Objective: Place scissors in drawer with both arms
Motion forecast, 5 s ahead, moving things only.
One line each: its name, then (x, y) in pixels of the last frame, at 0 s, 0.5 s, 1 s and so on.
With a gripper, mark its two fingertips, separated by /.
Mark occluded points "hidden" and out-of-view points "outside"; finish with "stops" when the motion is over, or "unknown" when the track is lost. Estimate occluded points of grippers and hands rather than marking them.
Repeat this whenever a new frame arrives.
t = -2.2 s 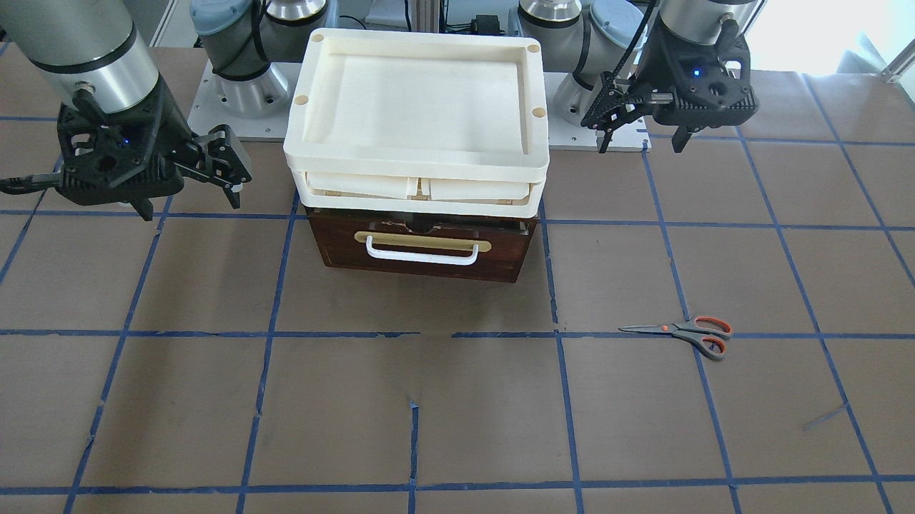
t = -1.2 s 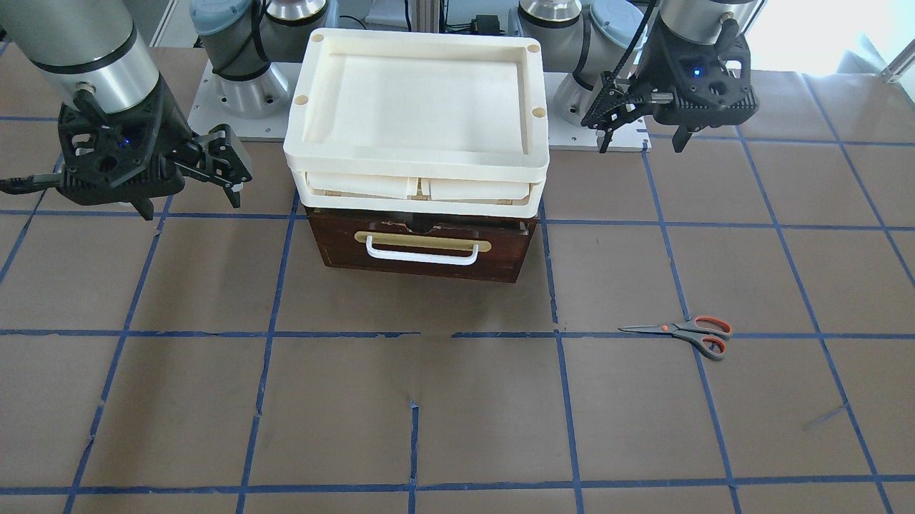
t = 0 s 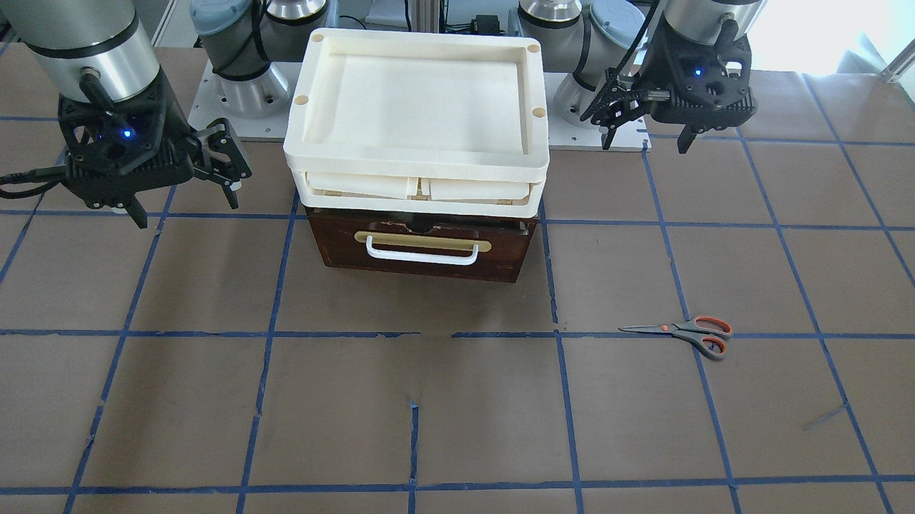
robot's left gripper: (675, 150)/(606, 145) (695, 178)/(628, 160) (726, 239)/(668, 208) (731, 294)/(689, 251) (714, 333)/(688, 287) (703, 345)/(684, 299) (698, 349)/(682, 304) (690, 352)/(680, 307) (688, 351)/(679, 308) (683, 348)/(675, 312) (680, 341)/(676, 322)
robot's right gripper: (233, 207)/(150, 225) (269, 243)/(187, 274) (310, 282)/(247, 329) (363, 272)/(323, 324) (381, 257)/(353, 311) (387, 253)/(361, 306) (391, 253)/(367, 306) (391, 252)/(373, 307) (393, 247)/(376, 302) stops

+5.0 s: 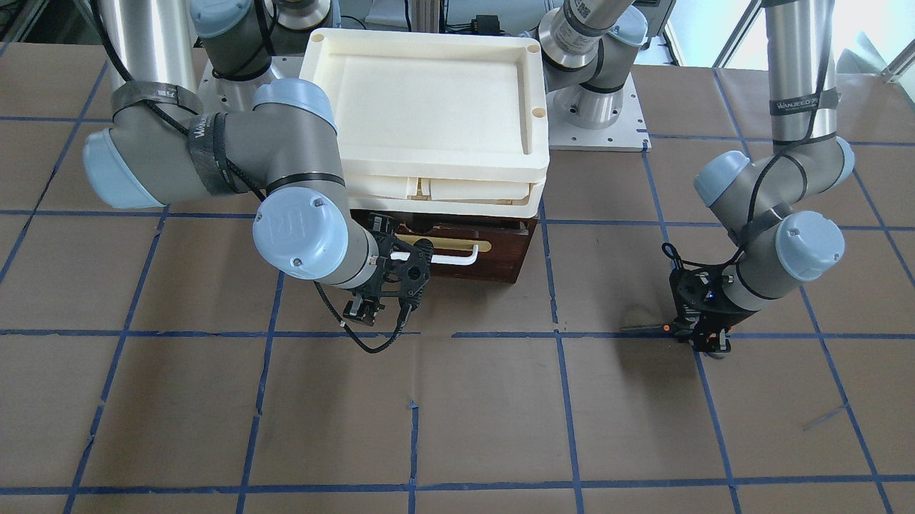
scissors with orange-grey handles: (691, 334) (696, 335) (704, 338) (713, 340) (718, 338) (722, 337) (702, 323) (682, 309) (666, 301) (655, 297) (645, 292)
wooden drawer with white handle: (420, 228) (420, 228) (420, 228) (420, 228) (420, 228) (420, 229) (420, 232) (420, 235) (420, 240) (420, 246) (420, 252)
robot's left gripper: (680, 341)/(675, 322) (687, 341)/(682, 325) (695, 344)/(690, 328) (705, 347)/(699, 330) (708, 347)/(701, 330) (714, 345)/(707, 327) (703, 332)/(695, 314) (672, 314)/(664, 295) (654, 308)/(647, 289) (647, 305)/(640, 286) (637, 299)/(630, 280)
robot's right gripper: (395, 249)/(380, 303) (396, 250)/(381, 304) (395, 249)/(380, 303) (395, 248)/(380, 302) (395, 250)/(381, 303) (396, 252)/(382, 306) (396, 259)/(382, 313) (397, 270)/(382, 324) (399, 283)/(384, 339) (398, 293)/(382, 349) (397, 302)/(381, 359)

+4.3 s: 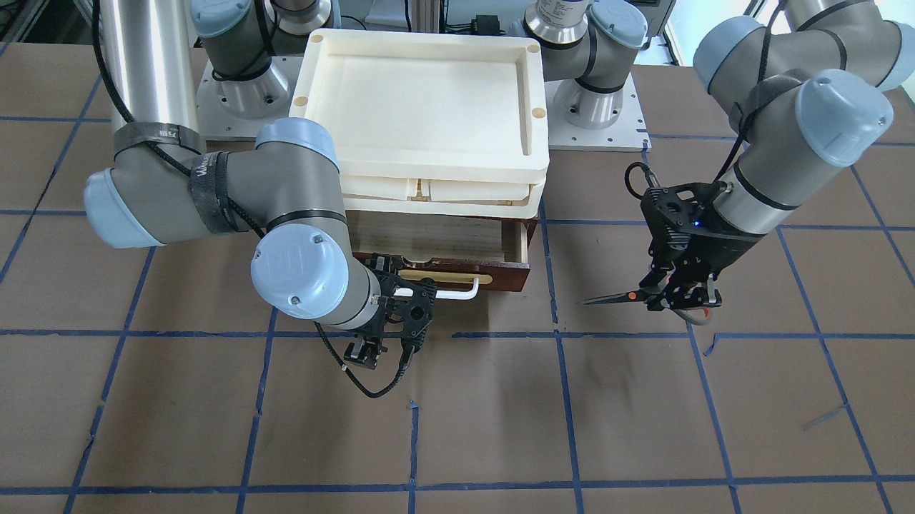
scissors with orange-grey handles: (659, 298) (649, 294) (639, 290) (629, 286) (629, 286) (629, 286) (629, 286) (629, 286) (629, 286) (624, 278) (613, 268)
wooden drawer with white handle: (420, 244) (420, 249) (419, 254) (419, 260) (418, 265) (416, 271) (415, 277) (412, 282) stops
robot's left gripper: (649, 307)/(642, 287) (645, 303)/(638, 284) (627, 295)/(621, 276) (621, 293)/(615, 274) (621, 292)/(615, 273) (620, 292)/(614, 273) (620, 291)/(614, 273) (620, 292)/(614, 273) (620, 291)/(614, 272) (623, 290)/(616, 271) (604, 275)/(597, 255)
robot's right gripper: (399, 290)/(383, 346) (397, 297)/(381, 354) (398, 311)/(381, 369) (399, 323)/(381, 382) (394, 332)/(376, 392) (394, 344)/(375, 404) (393, 353)/(374, 413) (392, 362)/(373, 423) (390, 366)/(370, 429) (386, 358)/(363, 422) (335, 311)/(302, 379)

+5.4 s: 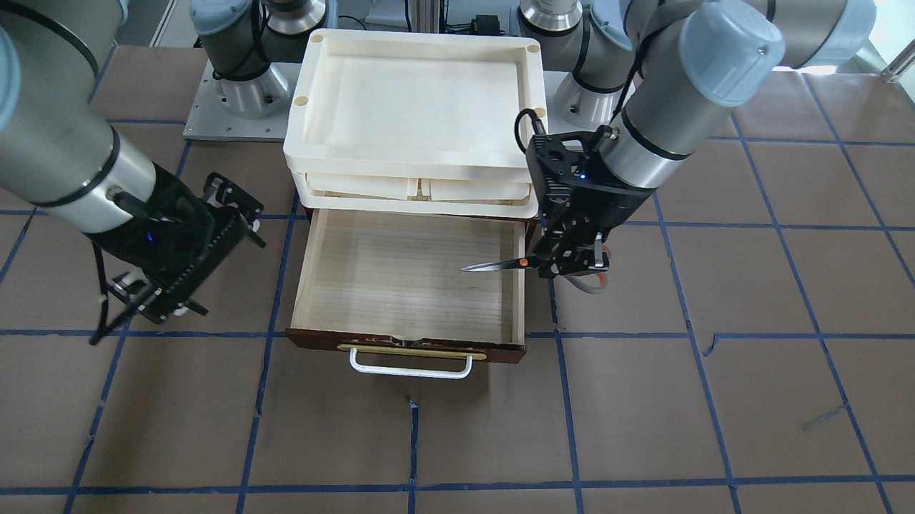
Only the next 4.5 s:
scissors with orange-grey handles: (548, 267) (493, 275) (438, 284) (425, 288) stops
robot's left gripper: (544, 272)/(539, 252) (462, 284)/(459, 265) (422, 290)/(421, 271) (419, 293)/(417, 259) (443, 286)/(436, 233) (553, 273)/(525, 220) (631, 234)/(579, 190) (680, 199)/(607, 177) (679, 194)/(606, 189) (683, 191)/(613, 190)
robot's right gripper: (266, 251)/(215, 313) (205, 197)/(129, 235) (216, 201)/(139, 215) (218, 202)/(141, 212) (219, 202)/(142, 212) (219, 202)/(143, 212) (218, 203)/(141, 213) (215, 226)/(136, 236) (244, 284)/(163, 299) (248, 231)/(168, 244)

